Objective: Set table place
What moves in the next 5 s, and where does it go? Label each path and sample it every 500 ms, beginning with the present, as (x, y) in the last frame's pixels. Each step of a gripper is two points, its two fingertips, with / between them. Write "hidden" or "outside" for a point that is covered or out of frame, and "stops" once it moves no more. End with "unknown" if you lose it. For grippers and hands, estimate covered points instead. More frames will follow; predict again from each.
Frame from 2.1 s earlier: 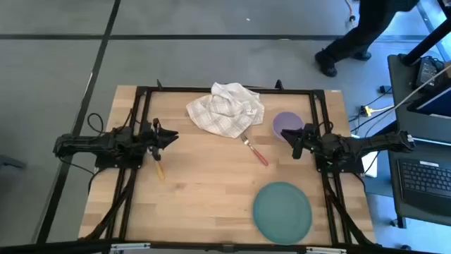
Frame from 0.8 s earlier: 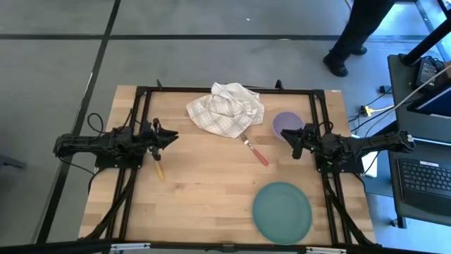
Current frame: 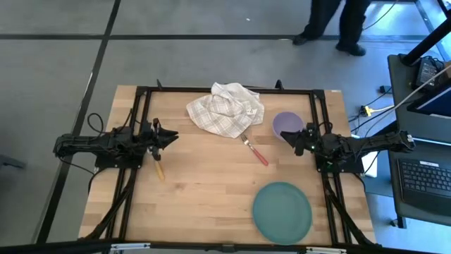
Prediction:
robot's left gripper: (178, 133)/(178, 137) (175, 129)/(175, 133) (163, 120)/(161, 123) (159, 113)/(158, 118) (143, 86)/(143, 92) (138, 85)/(139, 90) (139, 85)/(139, 90) (137, 83)/(137, 88) (135, 81)/(135, 87) (138, 84)/(138, 89) (141, 87)/(141, 92)
robot's right gripper: (281, 133)/(281, 132) (282, 129)/(283, 128) (300, 113)/(298, 112) (280, 112)/(278, 110) (247, 123)/(247, 118) (251, 159)/(254, 156) (270, 186)/(272, 182) (273, 185)/(274, 181) (273, 183)/(274, 178) (275, 187)/(275, 183) (270, 189)/(270, 185)

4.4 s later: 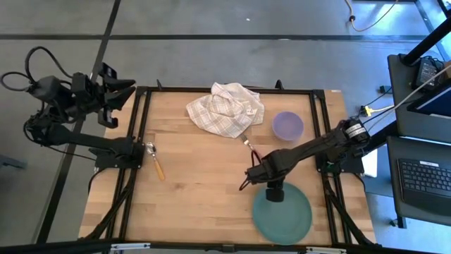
teal plate: (282, 213) (282, 213) (281, 213) (281, 213) (281, 214) (281, 214) (281, 214) (280, 214) (280, 215) (269, 217) (240, 199)
robot's right gripper: (275, 186)/(275, 182) (270, 189)/(270, 185) (274, 189)/(274, 184) (273, 189)/(273, 185) (273, 189)/(274, 185) (272, 187)/(273, 183) (271, 185)/(271, 181) (268, 186)/(269, 182) (266, 188)/(266, 184) (268, 188)/(268, 187) (247, 172)/(247, 172)

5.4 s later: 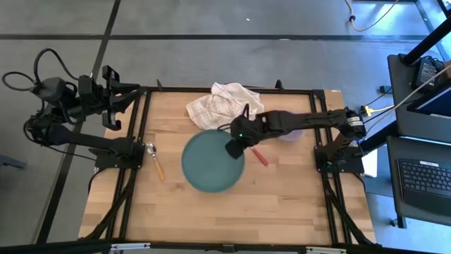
teal plate: (213, 161) (221, 166) (225, 173) (227, 177) (225, 177) stops
robot's right gripper: (236, 143)/(236, 143) (241, 157)/(241, 157) (249, 162)/(249, 162) (249, 163)/(250, 163) (249, 163)/(249, 163) (251, 161)/(253, 159) (272, 147)/(274, 145) (282, 142)/(284, 140) (278, 137)/(280, 135) (273, 136)/(275, 134) (279, 140)/(281, 138)

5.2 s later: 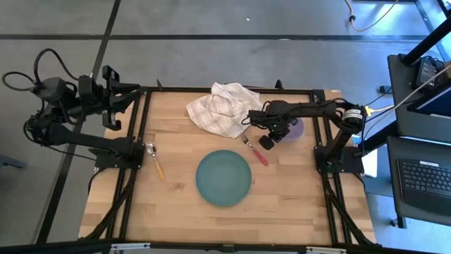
purple bowl: (288, 126) (289, 125) (246, 133) (225, 155) (226, 168) (227, 169) (227, 171) (227, 171) (225, 171) (225, 169) (227, 167)
robot's left gripper: (140, 86)/(141, 92) (140, 86)/(141, 92) (140, 85)/(141, 90) (140, 85)/(141, 90) (145, 90)/(145, 95) (145, 91)/(146, 96) (146, 91)/(146, 96) stops
robot's right gripper: (279, 140)/(281, 138) (277, 137)/(277, 137) (230, 143)/(230, 143) (229, 179)/(229, 179) (238, 183)/(238, 183) (240, 187)/(240, 187) (240, 185)/(239, 185) (241, 186)/(240, 185) (235, 189)/(234, 188) (235, 187)/(234, 186) (234, 185)/(234, 184)

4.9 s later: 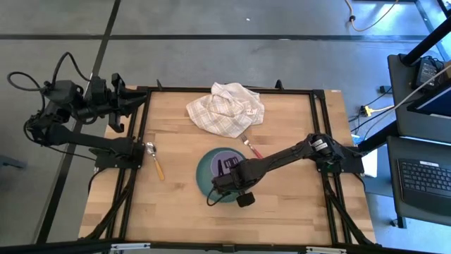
robot's left gripper: (148, 94)/(148, 98) (148, 94)/(148, 99) (148, 94)/(148, 99) (150, 96)/(150, 100) (151, 105)/(152, 108) (146, 114)/(149, 116) (148, 134)/(150, 135) (170, 138)/(173, 139) stops
robot's right gripper: (234, 185)/(234, 184) (233, 185)/(232, 182) (233, 185)/(232, 179) (239, 175)/(240, 169) (241, 155)/(245, 150) (254, 150)/(258, 146) (245, 145)/(249, 140) (249, 140)/(253, 136) (257, 153)/(260, 149) (254, 152)/(257, 148) (257, 155)/(261, 151)

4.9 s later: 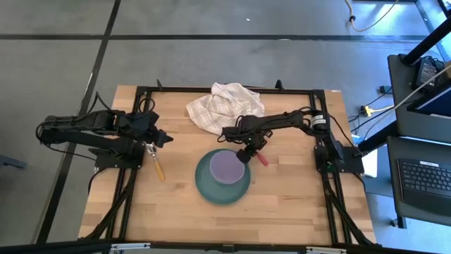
fork with red handle: (254, 150) (255, 150) (256, 150) (256, 150) (256, 150) (256, 150) (255, 150) (263, 143) (266, 143) (267, 164) (264, 173)
robot's right gripper: (256, 155)/(259, 151) (255, 154)/(259, 150) (256, 154)/(259, 150) (255, 151)/(259, 147) (252, 153)/(256, 150) (255, 154)/(259, 150) (257, 155)/(258, 153) (265, 147)/(266, 145) (265, 146)/(267, 145) (266, 169)/(268, 169) (263, 176)/(265, 176)

